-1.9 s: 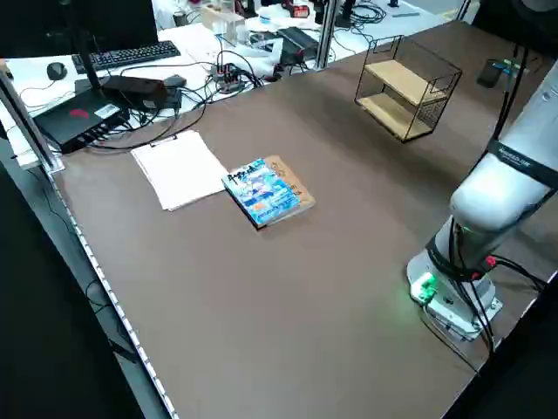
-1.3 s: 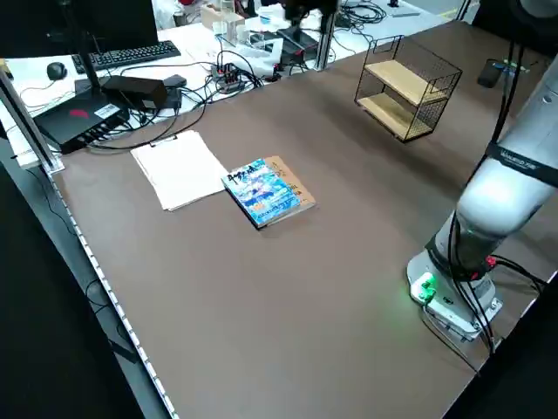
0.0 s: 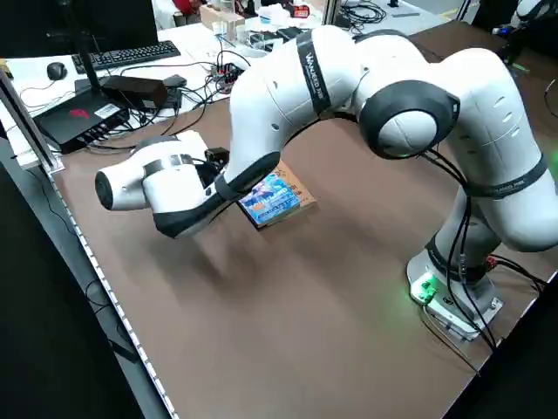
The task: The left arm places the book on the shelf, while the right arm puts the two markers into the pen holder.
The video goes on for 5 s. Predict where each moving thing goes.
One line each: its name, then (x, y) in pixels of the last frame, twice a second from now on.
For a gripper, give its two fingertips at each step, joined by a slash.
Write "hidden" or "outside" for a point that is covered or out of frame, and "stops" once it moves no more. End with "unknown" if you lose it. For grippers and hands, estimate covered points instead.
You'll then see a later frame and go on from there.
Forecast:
blue book: (261, 192) (261, 192) (261, 192) (264, 189) (267, 186) (283, 166) (312, 126) (341, 86) (362, 68) (378, 69) (393, 70)
blue marker: (504, 70) (504, 70) (504, 70) (504, 56) (503, 40) (503, 31) hidden hidden hidden hidden hidden
left gripper: (242, 181)/(242, 161) (244, 192)/(244, 172) (246, 204)/(246, 183) (247, 202)/(248, 186) (249, 198)/(249, 189) (264, 177)/(264, 171) (294, 136)/(294, 130) (324, 94)/(324, 88) (346, 76)/(347, 70) (363, 77)/(364, 71) (379, 78)/(380, 72)
right gripper: (497, 63)/(507, 63) (498, 67)/(506, 65) (499, 70)/(505, 68) (500, 57)/(506, 54) (502, 42)/(507, 38) (501, 34)/(506, 31) (498, 37)/(504, 34) (494, 40)/(502, 37) (495, 43)/(504, 40) (499, 47)/(508, 44) (503, 51)/(512, 48)

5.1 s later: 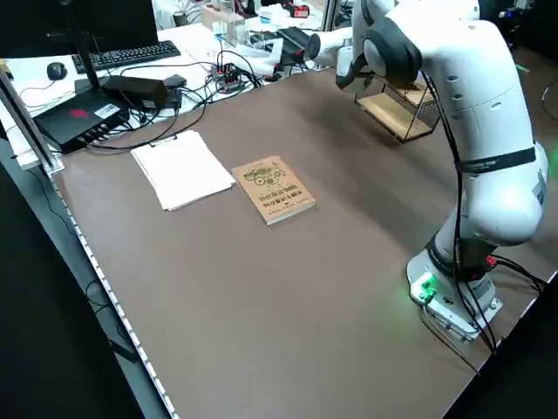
green marker: (516, 65) (516, 65) (516, 65) (513, 52) (509, 42) (506, 38) hidden hidden hidden (495, 71) (495, 71)
left gripper: (384, 79)/(385, 72) (384, 80)/(385, 74) (384, 82)/(385, 76) (384, 84)/(385, 76) (382, 87)/(384, 73) (375, 91)/(379, 71) (358, 98)/(361, 77) (338, 90)/(344, 73) (316, 55)/(327, 48) (293, 20)/(310, 22) (293, 12)/(315, 15)
right gripper: (504, 52)/(514, 49) (508, 59)/(516, 56) (511, 66)/(518, 63) (510, 54)/(514, 50) (507, 43)/(511, 40) (503, 39)/(509, 36) (498, 44)/(507, 42) (495, 47)/(506, 46) outside outside outside

